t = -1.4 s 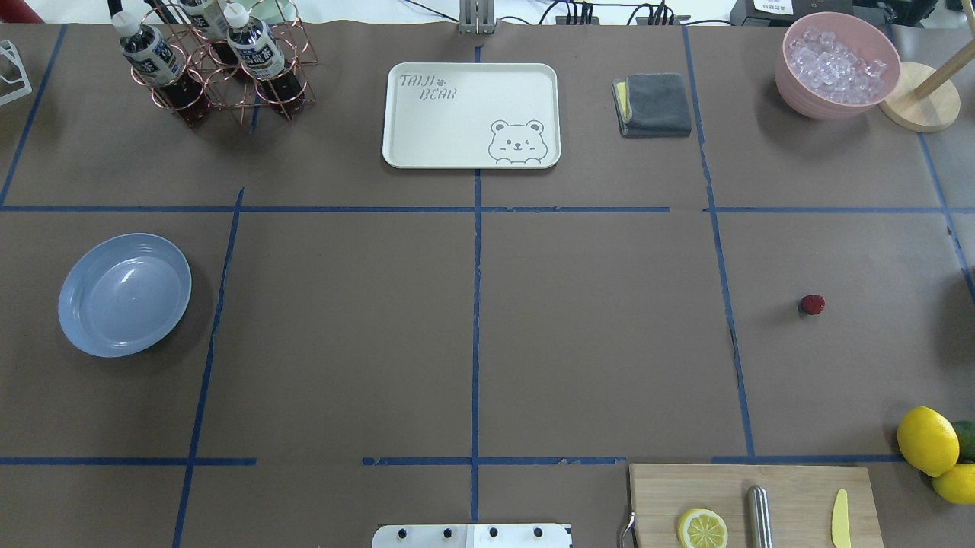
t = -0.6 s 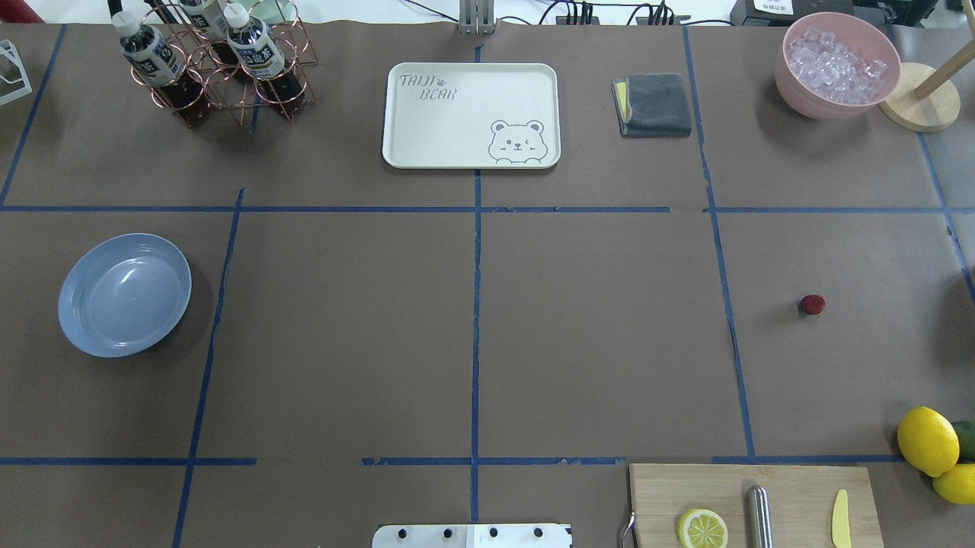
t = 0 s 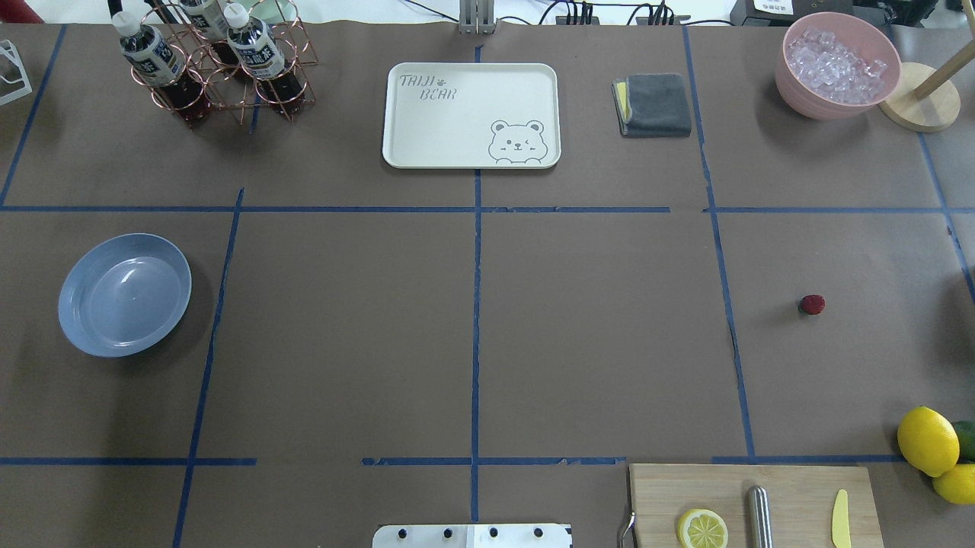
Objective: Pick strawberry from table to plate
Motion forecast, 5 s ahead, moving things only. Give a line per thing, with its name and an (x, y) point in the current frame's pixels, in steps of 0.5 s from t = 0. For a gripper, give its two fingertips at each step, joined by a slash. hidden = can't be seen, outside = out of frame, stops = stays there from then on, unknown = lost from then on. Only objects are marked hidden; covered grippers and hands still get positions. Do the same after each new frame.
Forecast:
blue plate: (125, 295) (125, 295) (125, 295) (125, 295) (124, 295) (123, 295) (116, 293) (147, 219) (276, 199) (386, 228) (439, 262)
robot's left gripper: outside outside/(5, 290) (16, 296)/(64, 288) (42, 296)/(82, 290) (52, 302)/(81, 298) (67, 302)/(71, 301) (46, 305)/(49, 304) (81, 232)/(83, 231) (210, 220)/(212, 218) (328, 260)/(331, 258) (395, 316)/(397, 314)
robot's right gripper: outside outside outside outside outside outside outside (952, 188)/outside (851, 227)/(900, 232) (824, 270)/(874, 271) (811, 293)/(861, 290)

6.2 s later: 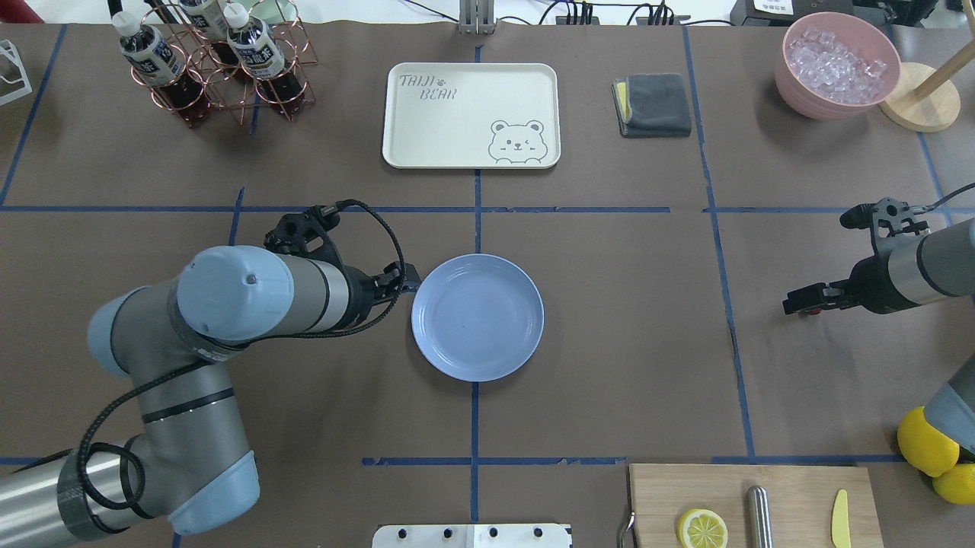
red strawberry: (812, 304) hidden hidden hidden (812, 304) hidden hidden hidden (605, 238) (550, 259) hidden
robot's left gripper: (362, 308)/(405, 285) (331, 275)/(384, 247) (324, 267)/(377, 238) (321, 268)/(374, 239) (321, 267)/(373, 238) (323, 268)/(376, 239) (303, 244)/(357, 215) (234, 203)/(297, 184) (110, 164)/(180, 162) outside/(10, 141) outside
robot's right gripper: (786, 307)/(837, 303) (783, 318)/(834, 312) (795, 311)/(840, 307) (801, 307)/(840, 304) (795, 307)/(832, 303) (803, 305)/(822, 303) (805, 271)/(825, 270) (706, 219)/(728, 218) (578, 244)/(600, 243) (497, 290)/(519, 289) (461, 301)/(481, 299)

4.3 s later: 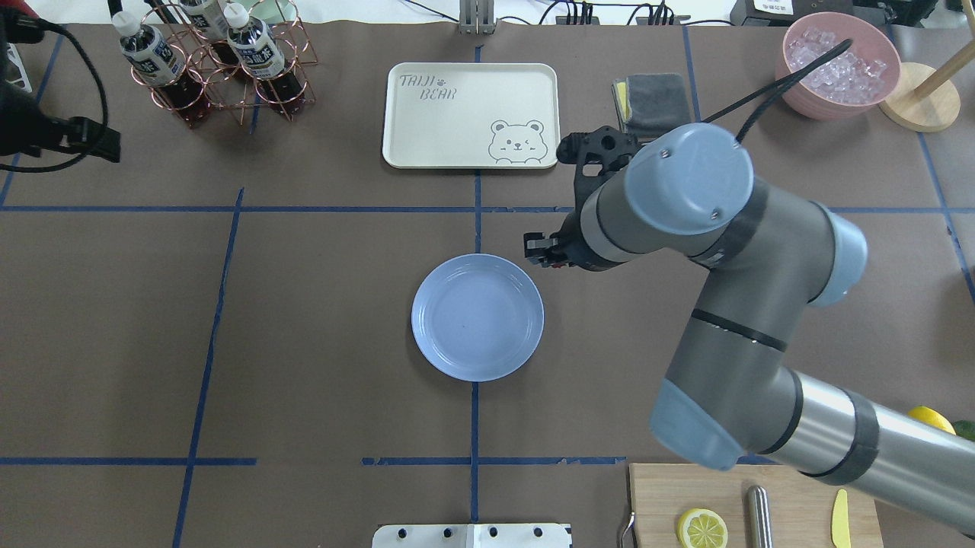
red strawberry: (550, 259) hidden hidden hidden hidden hidden (478, 306) stops
robot's left gripper: outside/(60, 147) outside outside outside outside outside outside outside outside stops
robot's right gripper: (520, 275)/(542, 274) (467, 302)/(488, 300) (458, 300)/(478, 298) (468, 308)/(488, 306) (454, 313)/(500, 308) (500, 260)/(563, 251) (677, 164)/(740, 148) (852, 137)/(912, 120) outside outside outside

